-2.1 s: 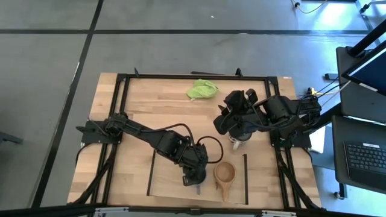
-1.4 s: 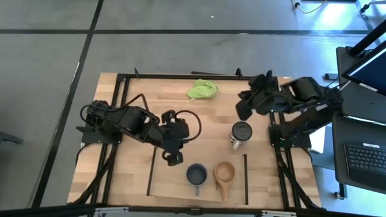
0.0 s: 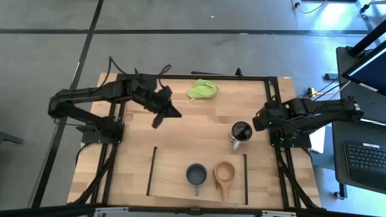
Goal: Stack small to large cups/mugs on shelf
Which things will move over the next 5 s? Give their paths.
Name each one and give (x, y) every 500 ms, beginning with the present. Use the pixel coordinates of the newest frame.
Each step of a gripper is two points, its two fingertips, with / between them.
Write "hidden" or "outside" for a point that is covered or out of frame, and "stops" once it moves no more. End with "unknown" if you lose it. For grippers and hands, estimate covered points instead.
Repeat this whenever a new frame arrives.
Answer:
black and white patterned mug: (240, 134) (240, 134) (240, 134) (239, 134) (234, 134) (224, 134) (218, 134) (215, 134) (211, 133) (205, 131) (194, 124)
robot's left gripper: (182, 115)/(182, 116) (174, 102)/(174, 102) (175, 95)/(175, 95) (175, 94)/(175, 94) (174, 92)/(174, 92) stops
robot's right gripper: (263, 124)/(264, 124) (255, 127)/(258, 128) (257, 131)/(260, 132) (253, 138)/(255, 138) (249, 136)/(249, 136) (234, 134)/(234, 134) (229, 138)/(229, 139) (225, 139)/(225, 139) (221, 140)/(221, 140) (212, 140)/(213, 140) (198, 134)/(199, 134)

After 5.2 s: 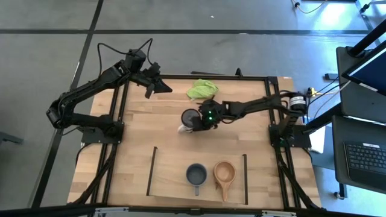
black and white patterned mug: (190, 121) (186, 119) (187, 119) (187, 119) (187, 119) (187, 119) (187, 119) (187, 119) (188, 120) (190, 118) (187, 111)
robot's left gripper: (172, 91)/(172, 91) (170, 95)/(170, 95) (162, 108)/(163, 110) (170, 121)/(172, 124) (175, 127)/(178, 131) (175, 126)/(178, 130) (177, 126)/(180, 130) (178, 126)/(179, 128) (180, 126)/(181, 128) (181, 123)/(182, 124) (179, 118)/(180, 119)
robot's right gripper: (193, 131)/(193, 131) (188, 132)/(189, 132) (198, 125)/(201, 123) (210, 109)/(217, 106) (214, 104)/(221, 101) (216, 105)/(222, 101) (216, 105)/(223, 102) (216, 106)/(223, 102) (216, 106)/(223, 102) (218, 106)/(225, 102) (219, 103)/(226, 99)

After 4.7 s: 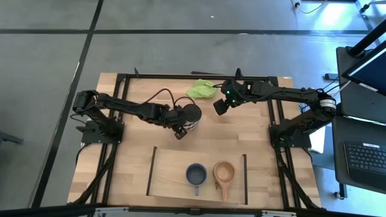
black and white patterned mug: (190, 117) (185, 107) (176, 113) (172, 133) (169, 153) (167, 166) (167, 168) stops
robot's left gripper: (181, 122)/(182, 123) (176, 114)/(177, 115) (169, 122)/(171, 123) (165, 148)/(167, 149) (160, 172)/(162, 173) (158, 176)/(160, 178) (158, 179)/(160, 180) (160, 180)/(161, 182) (159, 181)/(161, 182) stops
robot's right gripper: (218, 106)/(225, 102) (220, 101)/(226, 97) (219, 103)/(225, 98) (219, 104)/(224, 99) (218, 107)/(224, 103) (219, 108)/(225, 103) (208, 114)/(211, 111) (197, 136)/(197, 136) (182, 144)/(182, 144) (177, 154)/(177, 154) (177, 155)/(177, 155)

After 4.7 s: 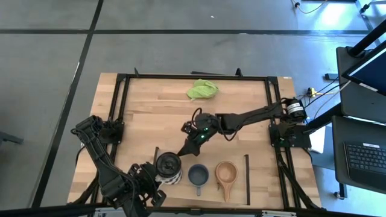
robot's left gripper: (159, 181)/(161, 182) (160, 183)/(162, 185) (159, 186)/(161, 189) (161, 187)/(163, 190) (160, 188)/(163, 192) (152, 191)/(154, 197) (150, 187)/(150, 187) (154, 190)/(154, 190) (160, 189)/(160, 189) (163, 187)/(163, 187) (164, 186)/(164, 187)
robot's right gripper: (177, 155)/(177, 155) (177, 155)/(177, 155) (177, 155)/(177, 155) (178, 156)/(178, 155) (178, 155)/(178, 154) (177, 155)/(178, 153) (177, 155)/(178, 153) (178, 155)/(178, 153) (179, 155)/(180, 154) (178, 151)/(179, 150) (178, 145)/(179, 144)

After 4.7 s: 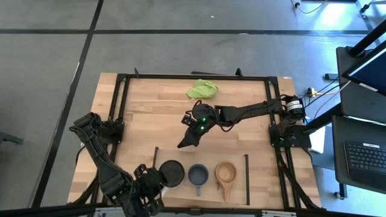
robot's right gripper: (178, 148)/(178, 147) (182, 146)/(183, 145) (187, 156)/(187, 155) (189, 164)/(189, 163) (188, 167)/(188, 167) (188, 167)/(187, 166) (187, 167)/(186, 166) (186, 168)/(186, 168) (185, 168)/(185, 167) (182, 168)/(182, 168) (181, 166)/(181, 165)

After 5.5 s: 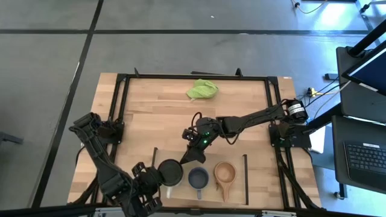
robot's left gripper: (161, 184)/(162, 184) (158, 183)/(158, 183) (140, 144)/(141, 144) (134, 124)/(134, 124) (133, 114)/(133, 114) (131, 117)/(131, 117) (129, 89)/(129, 89) (116, 73)/(116, 73) (117, 77)/(117, 77) (124, 86)/(124, 86) (131, 94)/(131, 94)
robot's right gripper: (181, 164)/(180, 163) (184, 156)/(183, 154) (208, 118)/(207, 115) (263, 76)/(263, 74) (292, 122)/(288, 117) (257, 104)/(254, 100) (260, 112)/(257, 107) (260, 119)/(257, 114) (266, 119)/(263, 115) (263, 119)/(259, 115) (263, 119)/(258, 115)

